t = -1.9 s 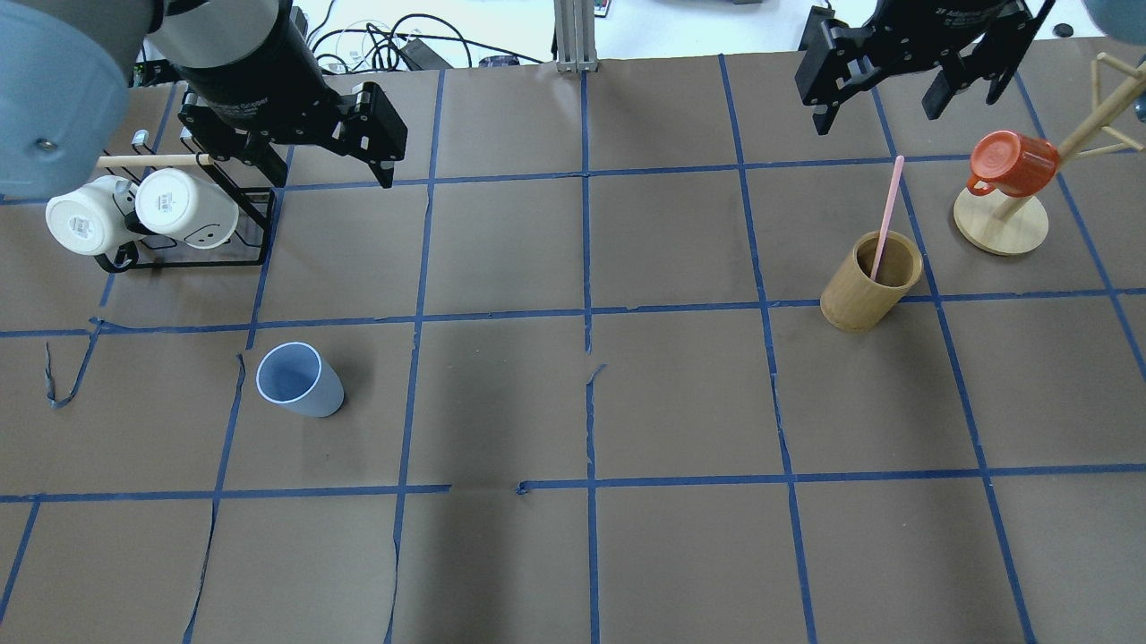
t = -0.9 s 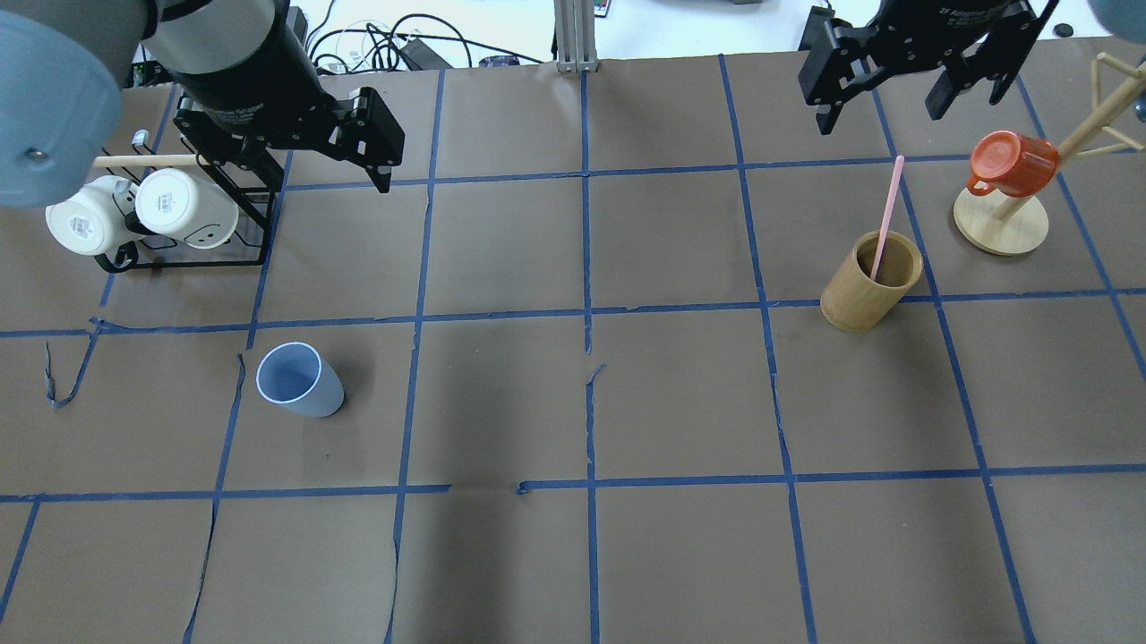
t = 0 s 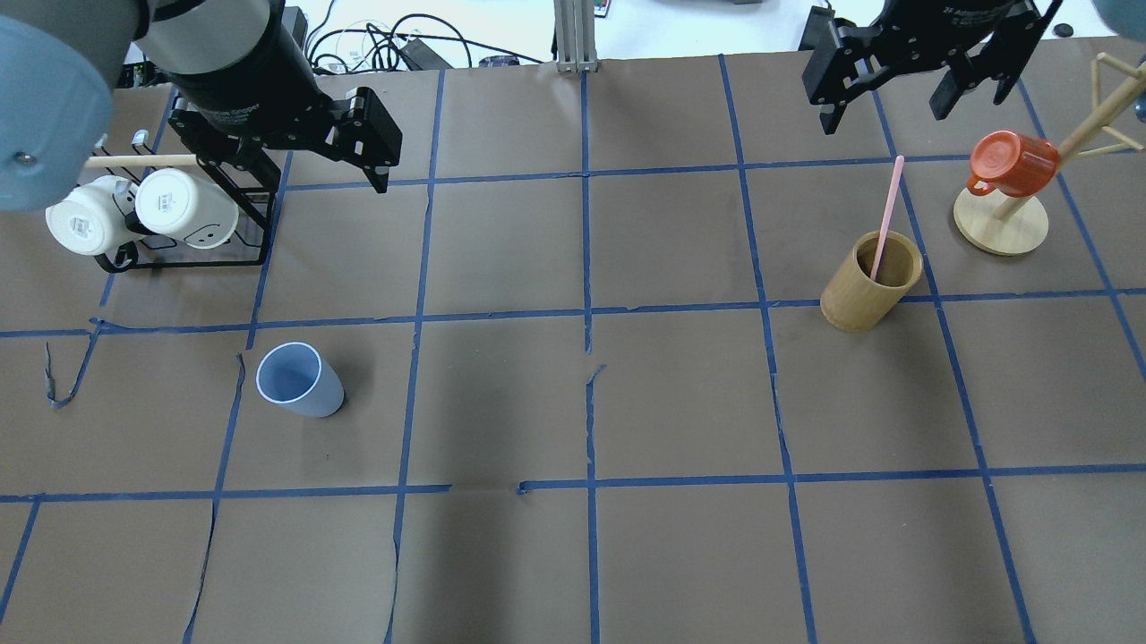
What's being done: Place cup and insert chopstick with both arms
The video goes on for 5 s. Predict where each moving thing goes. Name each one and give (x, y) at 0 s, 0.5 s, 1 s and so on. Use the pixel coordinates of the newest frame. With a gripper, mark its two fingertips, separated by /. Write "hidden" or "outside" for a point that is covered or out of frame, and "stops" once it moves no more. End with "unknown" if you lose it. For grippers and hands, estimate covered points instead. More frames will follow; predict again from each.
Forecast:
light blue cup: (299, 379) (299, 379) (299, 379) (299, 378) (301, 370) (303, 361) (352, 327) (463, 263) (543, 224) (575, 211) (584, 207)
pink chopstick: (883, 231) (883, 231) (883, 231) (883, 231) (883, 231) (883, 231) (883, 231) (883, 229) (885, 209) (894, 167) (906, 125)
robot's left gripper: (281, 184)/(380, 183) (276, 193)/(373, 191) (271, 283)/(354, 281) (286, 360)/(357, 357) (307, 378)/(351, 377) (325, 365)/(329, 365) (392, 306)/(395, 305) (505, 245)/(507, 244) (574, 199)/(577, 198) (591, 202)/(595, 201) (553, 173)/(608, 158)
robot's right gripper: (830, 126)/(931, 113) (828, 130)/(926, 118) (858, 123)/(949, 118) (853, 153)/(933, 149) (862, 184)/(939, 176) (862, 195)/(934, 188) (881, 201)/(911, 198) (892, 199)/(899, 198) (886, 174)/(893, 174) (920, 102)/(928, 102) (926, 57)/(935, 56)

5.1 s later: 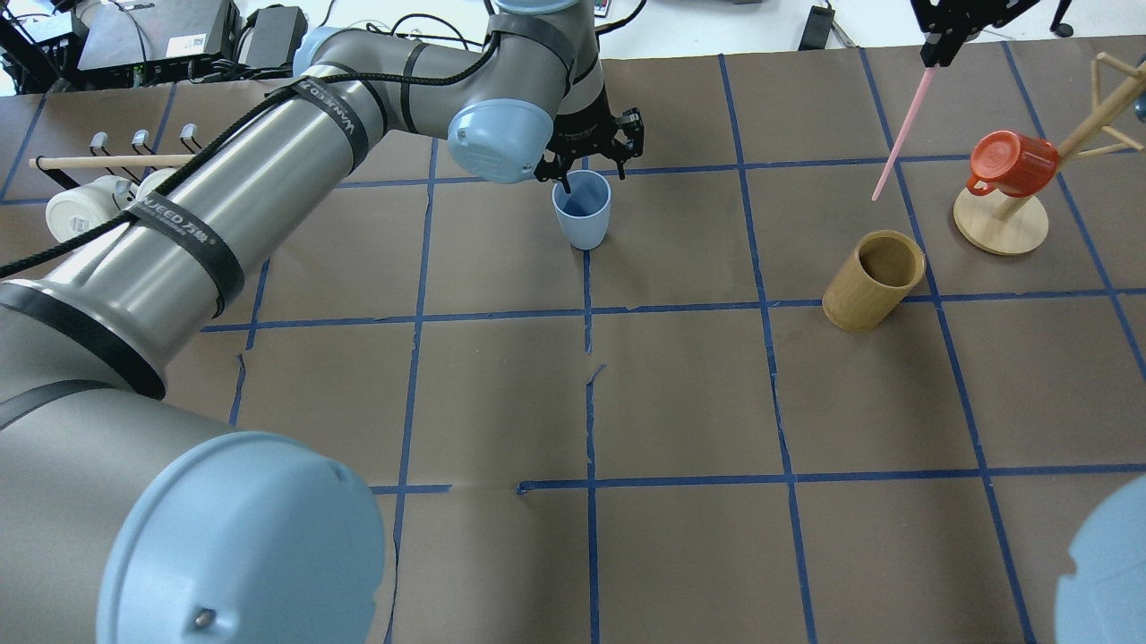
pink chopstick: (906, 125) (799, 79) (686, 95) (636, 117) (613, 130) (586, 163) (589, 181) (610, 176) stops
robot's left gripper: (528, 160)/(595, 144) (415, 142)/(495, 135) (324, 177)/(410, 176) (281, 209)/(374, 206) (260, 212)/(356, 208) stops
robot's right gripper: (916, 49)/(925, 49) (822, 17)/(830, 17) (696, 51)/(704, 51) (635, 89)/(642, 89) (598, 105)/(605, 106) (584, 135)/(591, 136) (581, 149)/(595, 150) (563, 101)/(626, 106) (694, 71)/(764, 70) (814, 120)/(891, 114) (818, 135)/(916, 125)

